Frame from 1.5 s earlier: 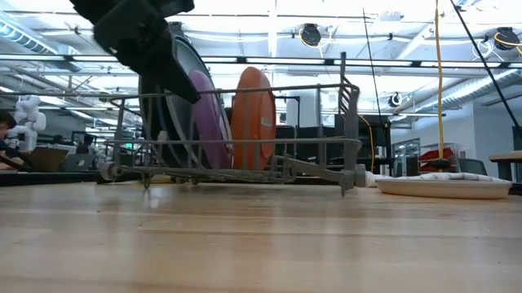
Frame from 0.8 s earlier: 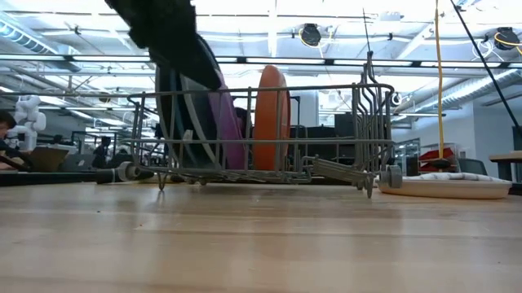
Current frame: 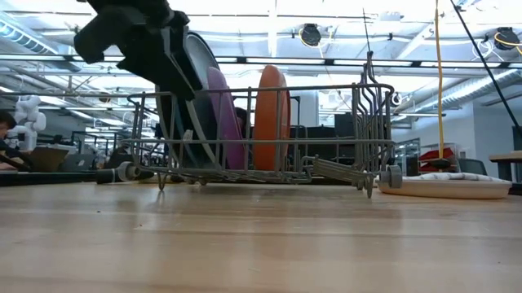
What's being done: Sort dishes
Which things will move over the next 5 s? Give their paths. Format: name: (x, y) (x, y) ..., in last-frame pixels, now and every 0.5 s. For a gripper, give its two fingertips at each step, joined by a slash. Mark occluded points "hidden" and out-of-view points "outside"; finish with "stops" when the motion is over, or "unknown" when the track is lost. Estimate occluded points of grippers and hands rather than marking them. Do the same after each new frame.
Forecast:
gray wire dish rack: (259, 134) (253, 134) (247, 133) stops
large gray plate: (178, 100) (172, 97) (165, 94) (162, 90) stops
large teal plate: (192, 100) (195, 99) (199, 97) (201, 94) (199, 94) (199, 94) (199, 94) (199, 94) (189, 93) (178, 93) (174, 94)
large light gray plate: (204, 101) (209, 99) (214, 97) (218, 94) (217, 93) (216, 93) (216, 93) (216, 93) (209, 93) (191, 95) (185, 95)
purple plate: (226, 119) (226, 117) (226, 115) (226, 110) (225, 109) (225, 109) (225, 109) (225, 109) (223, 111) (213, 113) (209, 114)
orange plate: (272, 118) (265, 117) (259, 117) stops
robot's left gripper: (204, 89)/(197, 98) (204, 122)/(203, 125) (203, 121)/(203, 121) (196, 115)/(195, 115) (199, 111)/(194, 113) (206, 72)/(197, 69) outside outside (236, 23)/(244, 22) (214, 12)/(222, 10) outside

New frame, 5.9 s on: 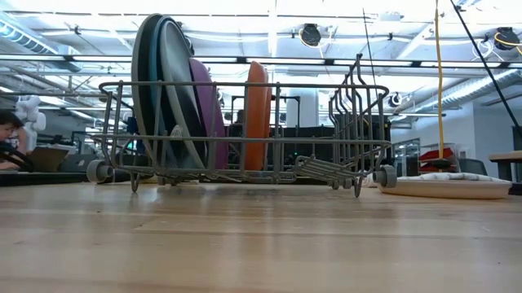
beige plate: (444, 188) (444, 188) (444, 188) (444, 188) (444, 188) (444, 188) (444, 188) (442, 158) (438, 120) (378, 11) (350, 0)
robot's right gripper: outside outside outside outside (460, 123)/(456, 123) (468, 170)/(457, 159) (459, 200)/(448, 189) (449, 202)/(449, 201) (445, 125)/(445, 125) outside outside

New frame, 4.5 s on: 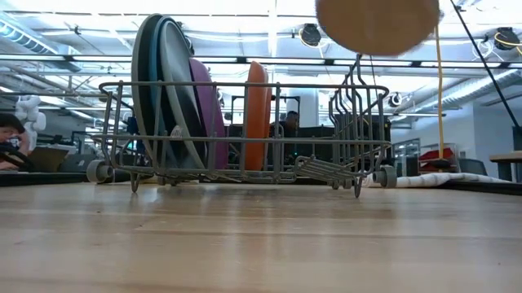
orange plate: (258, 116) (258, 116) (258, 116) (258, 116) (258, 116) (258, 116) (258, 116) (249, 117) (240, 119) (235, 120) (232, 121)
beige plate: (378, 11) (350, 0) (335, 0) (321, 0) (310, 0) (312, 0) (317, 2) (292, 24) (276, 45) (279, 57) (279, 69)
robot's left gripper: outside outside outside outside outside outside outside outside outside outside (303, 34)/(304, 33)

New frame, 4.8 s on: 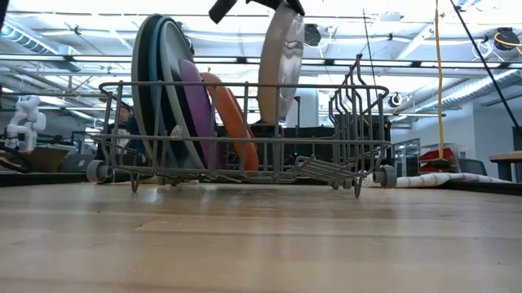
beige plate: (281, 64) (276, 75) (271, 85) (274, 101) (272, 102) (269, 99) (271, 102) (273, 104) (274, 102) (275, 96) (277, 77)
robot's left gripper: (300, 17)/(301, 16) (302, 53)/(303, 52) (287, 43)/(288, 42) (290, 51)/(291, 50) (285, 43)/(286, 42) (282, 50)/(283, 49) (283, 59)/(284, 58) (292, 56)/(292, 55) (295, 51)/(295, 51) (296, 45)/(296, 45) (293, 27)/(294, 27)

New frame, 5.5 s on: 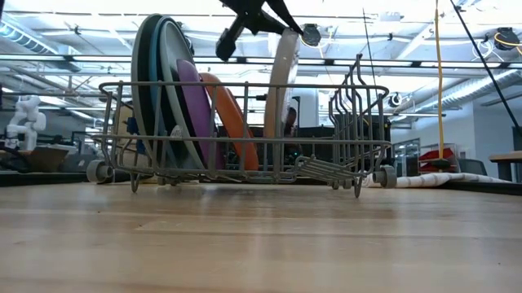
beige plate: (282, 84) (285, 89) (284, 99) (284, 106) (283, 106) (283, 105) (300, 112) stops
robot's left gripper: (300, 33)/(300, 33) (303, 38)/(303, 38) (306, 58)/(306, 58) (299, 66)/(299, 66) (292, 75)/(304, 65) (289, 56)/(303, 41) (283, 37)/(296, 22) (302, 21)/(314, 6) (306, 36)/(318, 23) (304, 55)/(321, 44) (306, 81)/(325, 76)

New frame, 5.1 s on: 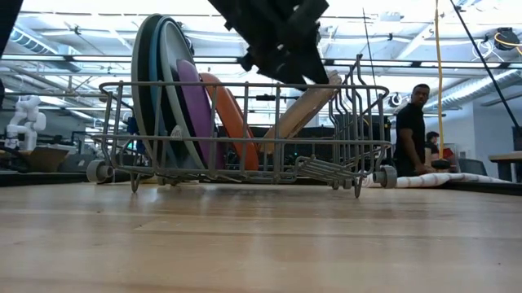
gray wire dish rack: (244, 133) (244, 133) (244, 133) (244, 133) (241, 134) (238, 135) (237, 135) stops
beige plate: (300, 112) (298, 112) (304, 78) (311, 62) (290, 86) (272, 95) stops
robot's left gripper: (307, 87)/(326, 83) (309, 98)/(316, 97) (323, 48)/(323, 48) (324, 5)/(324, 4) (284, 32)/(284, 32) (280, 41)/(280, 41) (278, 51)/(279, 48) (275, 56)/(280, 46) (277, 53)/(282, 42) (281, 46)/(282, 45) (281, 44)/(282, 42)

